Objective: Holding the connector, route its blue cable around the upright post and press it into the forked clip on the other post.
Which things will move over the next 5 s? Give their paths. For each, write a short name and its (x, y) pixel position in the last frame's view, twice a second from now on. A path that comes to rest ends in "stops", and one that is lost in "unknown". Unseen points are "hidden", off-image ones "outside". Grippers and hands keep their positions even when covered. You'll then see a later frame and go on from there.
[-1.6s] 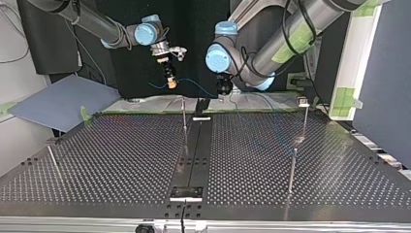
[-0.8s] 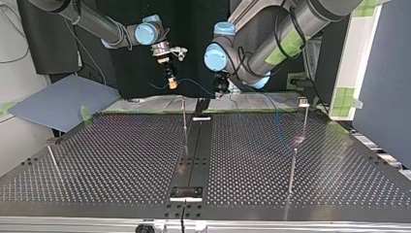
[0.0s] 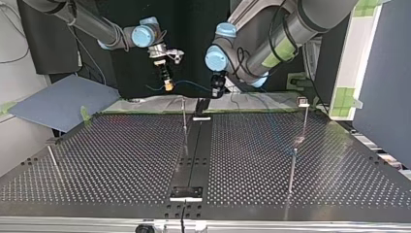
blue cable: (244, 103) (243, 103) (243, 103) (242, 104) (241, 106) (240, 106) (239, 105) (236, 105) (232, 105) (229, 105) (228, 106)
robot's left gripper: (216, 91) (209, 90) (205, 86) (198, 86) (205, 95) (204, 90) (204, 89) (197, 84) stops
robot's right gripper: (170, 86) (168, 86) (168, 86) (168, 86) (164, 87) (163, 87) (163, 87) (155, 89) (151, 93) (147, 95) (145, 95)

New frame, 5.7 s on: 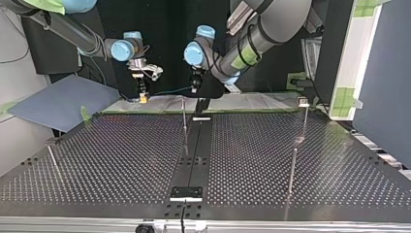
blue cable: (227, 108) (226, 110) (225, 111) (225, 112) (224, 113) (223, 115) stops
robot's left gripper: (194, 91) (196, 96) (198, 98) (198, 96) (199, 101) (199, 104) (200, 105) (207, 105) (213, 109) stops
robot's right gripper: (145, 99) (143, 102) (142, 103) (142, 103) (140, 103) (140, 105) (137, 109) stops

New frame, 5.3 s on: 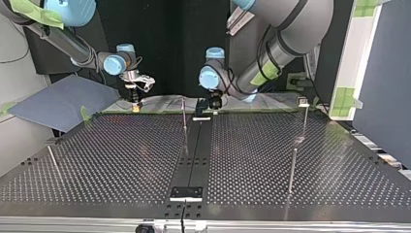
robot's left gripper: (215, 112) (218, 114) (221, 112) (223, 116) (229, 119) (244, 127) (267, 138) (300, 153) (309, 170) (325, 182) (313, 182)

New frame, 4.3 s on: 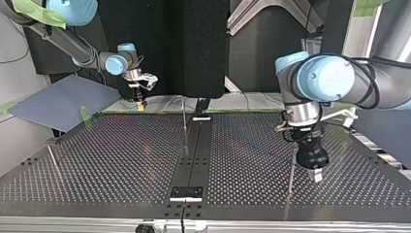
robot's left gripper: (317, 178) (319, 183) (317, 181) (319, 174) (314, 165) (290, 157) (294, 165) (300, 164) (298, 165) (298, 158) (299, 155)

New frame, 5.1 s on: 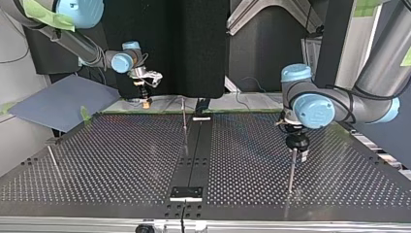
blue cable: (232, 120) (232, 120) (232, 120) (232, 120) (232, 120) (232, 120) (232, 120) (232, 120) (232, 120) (228, 122) (223, 124)
robot's left gripper: (298, 155) (296, 152) (306, 150) (315, 129) (304, 107) (283, 89) (266, 72) (258, 55) (250, 51) (238, 43) (226, 34)
robot's right gripper: (148, 104) (146, 104) (146, 104) (147, 103) (148, 104) (148, 104) (148, 104) (148, 104) (148, 104) (141, 106) (127, 113)

